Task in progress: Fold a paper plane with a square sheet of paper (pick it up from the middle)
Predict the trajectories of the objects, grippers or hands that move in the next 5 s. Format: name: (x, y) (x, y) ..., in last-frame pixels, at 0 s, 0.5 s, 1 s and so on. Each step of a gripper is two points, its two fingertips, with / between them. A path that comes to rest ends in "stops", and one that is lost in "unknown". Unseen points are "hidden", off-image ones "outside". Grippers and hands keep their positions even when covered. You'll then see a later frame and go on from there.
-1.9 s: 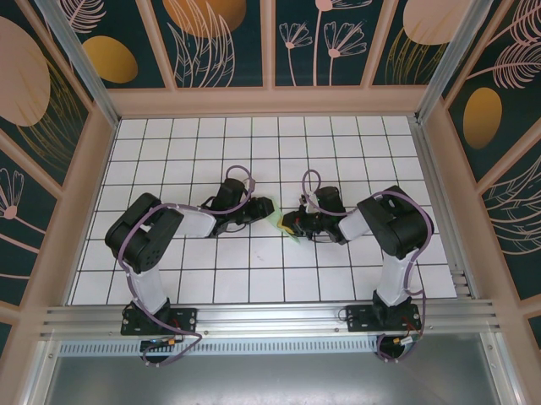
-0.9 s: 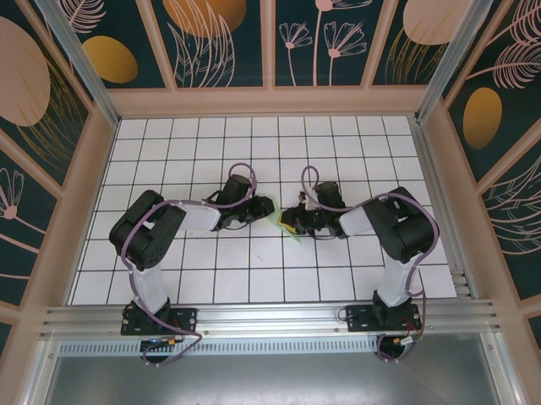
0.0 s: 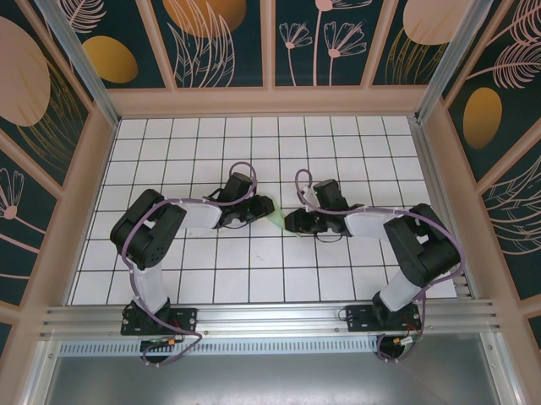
robot's left gripper: (265, 211)/(272, 208) (265, 211)/(272, 208) (265, 211)/(272, 208) (265, 211)/(272, 208) (266, 206)/(274, 203) (274, 211)/(281, 208) (275, 216)/(281, 214) stops

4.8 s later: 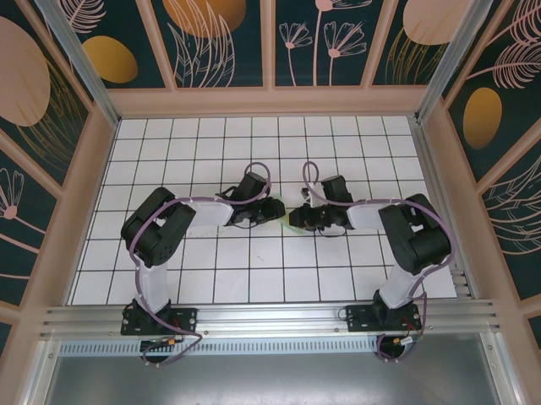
robot's right gripper: (287, 222)/(290, 223) (292, 230)/(292, 230) (293, 233)/(294, 233) (294, 234)/(295, 234) (285, 227)/(287, 227) (285, 229)/(286, 229) (288, 231)/(288, 231) (290, 231)/(290, 232) (292, 234)/(293, 234) (301, 242)/(302, 242) (288, 225)/(288, 225)

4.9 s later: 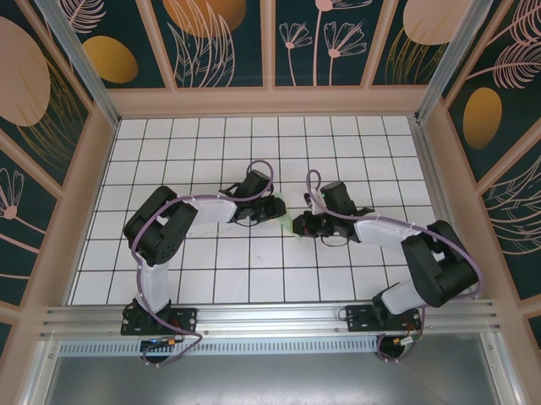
robot's left gripper: (276, 213)/(282, 211) (276, 213)/(283, 211) (277, 210)/(283, 208) (282, 218)/(285, 216) (282, 220)/(285, 218) (281, 217)/(286, 216) (279, 211)/(285, 210) (272, 200)/(279, 200) (272, 198)/(279, 198) (258, 186)/(265, 185) (233, 175)/(249, 171)

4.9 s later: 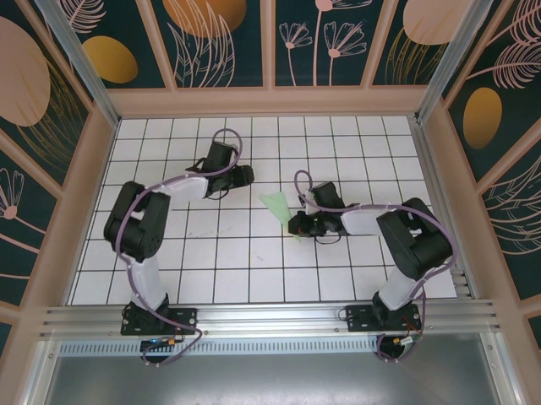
green paper plane: (281, 211) (282, 212) (282, 212) (283, 212) (277, 218) (269, 224) (264, 224) (280, 216) (300, 206) (300, 207) (291, 212)
robot's left gripper: (238, 178)/(250, 176) (222, 188)/(246, 181) (255, 204)/(275, 198) (273, 205)/(291, 203) (266, 215)/(280, 212) (262, 218)/(272, 216) (258, 218)/(261, 217) (270, 202)/(271, 202) (296, 193)/(296, 192) (288, 202)/(289, 202) (280, 208)/(281, 208)
robot's right gripper: (289, 229)/(290, 230) (297, 195)/(313, 197) (329, 193)/(354, 203) (336, 198)/(361, 209) (338, 197)/(361, 208) (336, 197)/(358, 208) (334, 198)/(356, 209) (334, 198)/(355, 208) (333, 196)/(353, 205) (319, 206)/(331, 211) (294, 206)/(303, 208)

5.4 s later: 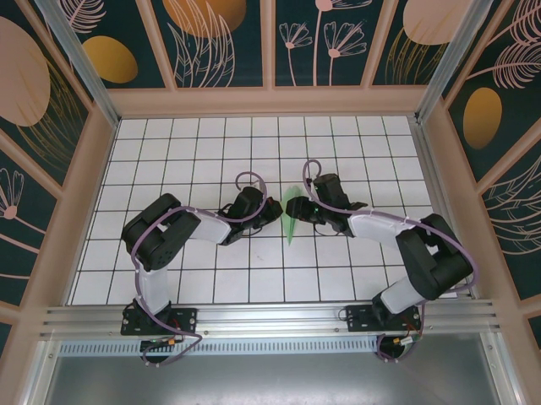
green paper plane: (290, 212) (289, 212) (289, 212) (289, 212) (289, 212) (289, 213) (289, 213) (291, 212) (289, 197) (286, 179) (285, 175)
robot's left gripper: (280, 207)/(281, 207) (279, 208)/(279, 208) (278, 210)/(278, 210) (277, 210)/(277, 210) (277, 210)/(278, 210) (277, 211)/(278, 211) (277, 211)/(278, 211) (265, 207)/(271, 203) (224, 204)/(246, 192) (211, 211)/(235, 199) (210, 214)/(235, 202)
robot's right gripper: (288, 208)/(296, 210) (288, 208)/(299, 211) (289, 209)/(301, 212) (285, 214)/(299, 218) (282, 218)/(296, 221) (288, 217)/(294, 218) (287, 216)/(294, 218) (292, 217)/(292, 217) (285, 188)/(285, 188) (286, 180)/(288, 180) (283, 181)/(288, 181)

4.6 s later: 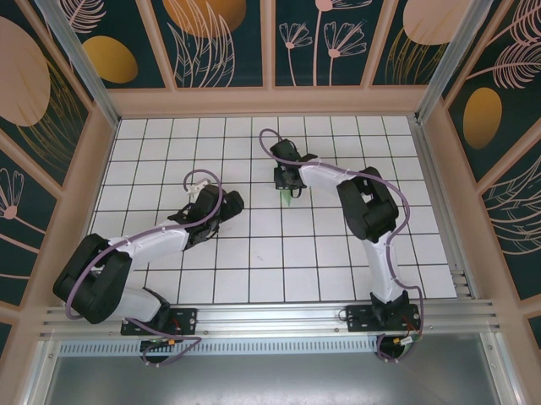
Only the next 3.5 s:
robot's left gripper: (211, 212)/(235, 199) (210, 214)/(235, 202) (207, 209)/(232, 197) (178, 184)/(207, 172) (137, 194)/(168, 182) (141, 191)/(171, 185) (145, 186)/(175, 182) (138, 187)/(169, 180)
robot's right gripper: (286, 181)/(288, 181) (283, 181)/(288, 181) (278, 167)/(292, 167) (328, 138)/(359, 146) (391, 179)/(418, 196) (379, 183)/(407, 194) (369, 179)/(398, 185) (367, 180)/(395, 185)

